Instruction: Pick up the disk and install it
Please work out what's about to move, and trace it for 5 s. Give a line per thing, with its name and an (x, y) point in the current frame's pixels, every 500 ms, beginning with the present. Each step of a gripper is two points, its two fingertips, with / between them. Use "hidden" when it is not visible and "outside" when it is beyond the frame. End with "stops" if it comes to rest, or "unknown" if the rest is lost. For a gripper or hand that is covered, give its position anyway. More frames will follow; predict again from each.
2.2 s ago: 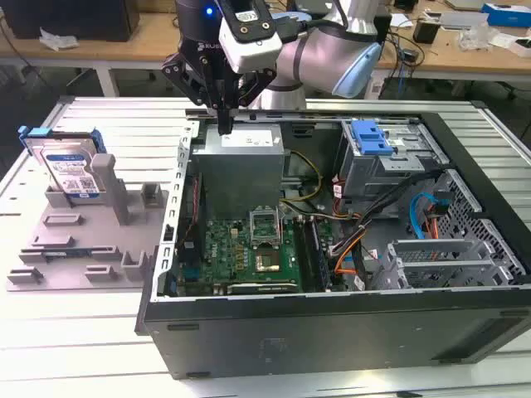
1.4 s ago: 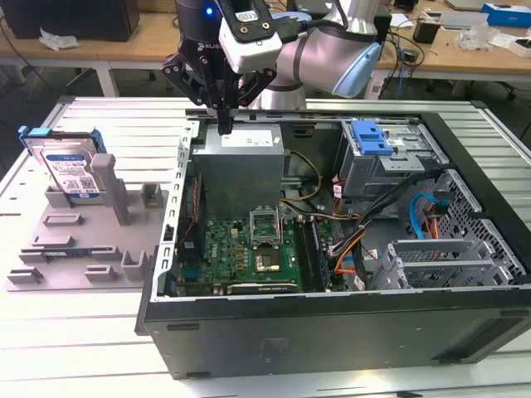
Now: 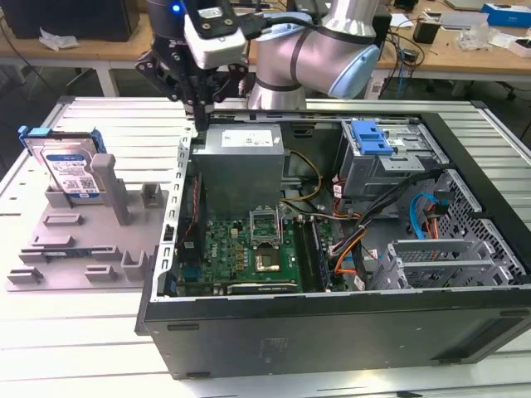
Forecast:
gripper: (197, 130)/(196, 130) (180, 128)/(179, 128) (167, 124)/(166, 124) (154, 120)/(154, 120) (141, 117)/(141, 117) (132, 115)/(132, 115) (117, 115)/(117, 115) (100, 114)/(100, 114) (85, 114)/(84, 114) (70, 113)/(70, 113) (70, 113)/(70, 113)

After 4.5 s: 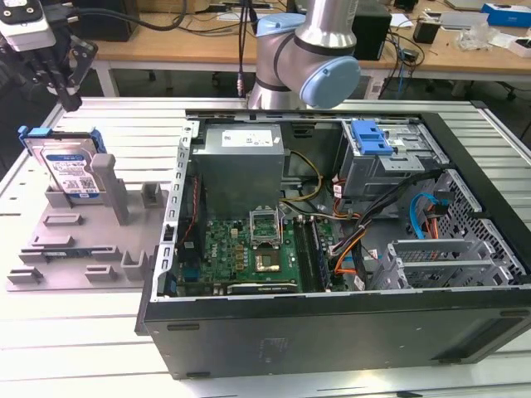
gripper: (70, 113)/(70, 113) (70, 113)/(70, 113) (70, 113)/(69, 113) (70, 113)/(69, 113) (69, 113)/(69, 113) (61, 113)/(61, 113) (60, 113)/(59, 113) (59, 114)/(59, 114) (58, 115)/(57, 115) (62, 116)/(52, 118) (68, 114)/(44, 120)

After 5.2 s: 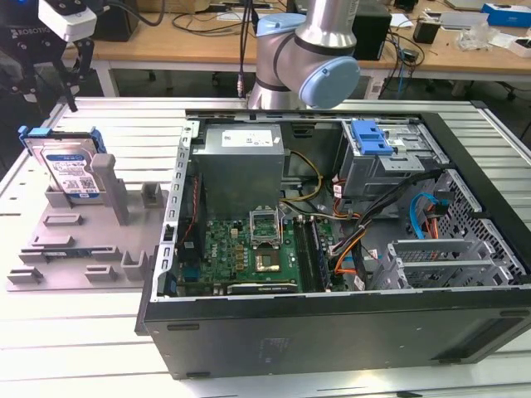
gripper: (68, 114)/(44, 120) (69, 114)/(44, 121) (72, 113)/(43, 122) (72, 113)/(45, 123) (73, 113)/(47, 124) (74, 113)/(49, 125) (74, 112)/(53, 125) (75, 112)/(55, 126) (75, 112)/(55, 126) (75, 113)/(58, 127) (75, 113)/(60, 127)

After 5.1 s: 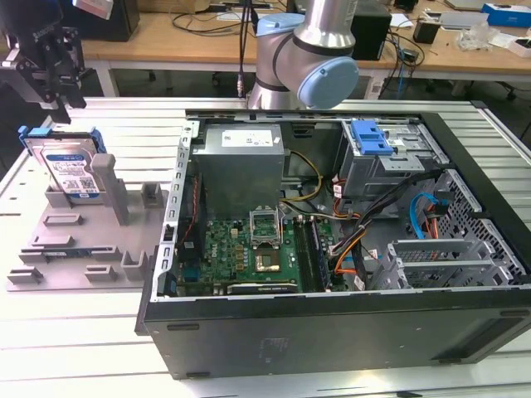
gripper: (74, 113)/(61, 127) (73, 112)/(61, 127) (70, 112)/(58, 126) (70, 112)/(57, 127) (68, 113)/(54, 127) (66, 113)/(52, 128) (64, 113)/(51, 128) (60, 113)/(48, 128) (57, 113)/(45, 128) (50, 113)/(39, 128) (45, 114)/(34, 129)

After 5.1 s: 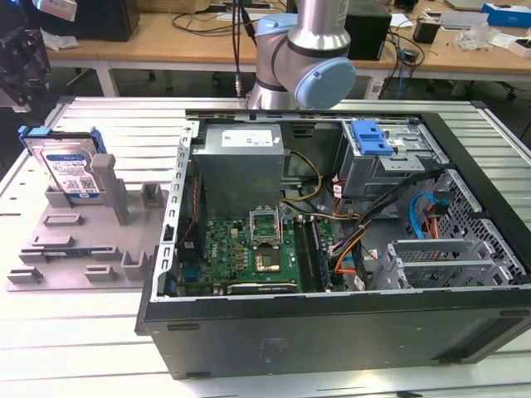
gripper: (45, 114)/(34, 129) (44, 115)/(34, 130) (42, 116)/(33, 132) (43, 117)/(32, 133) (42, 118)/(31, 133) (42, 120)/(31, 135) (42, 123)/(32, 139) (44, 126)/(33, 141) (45, 128)/(35, 144) (47, 132)/(37, 148) (49, 137)/(39, 152)

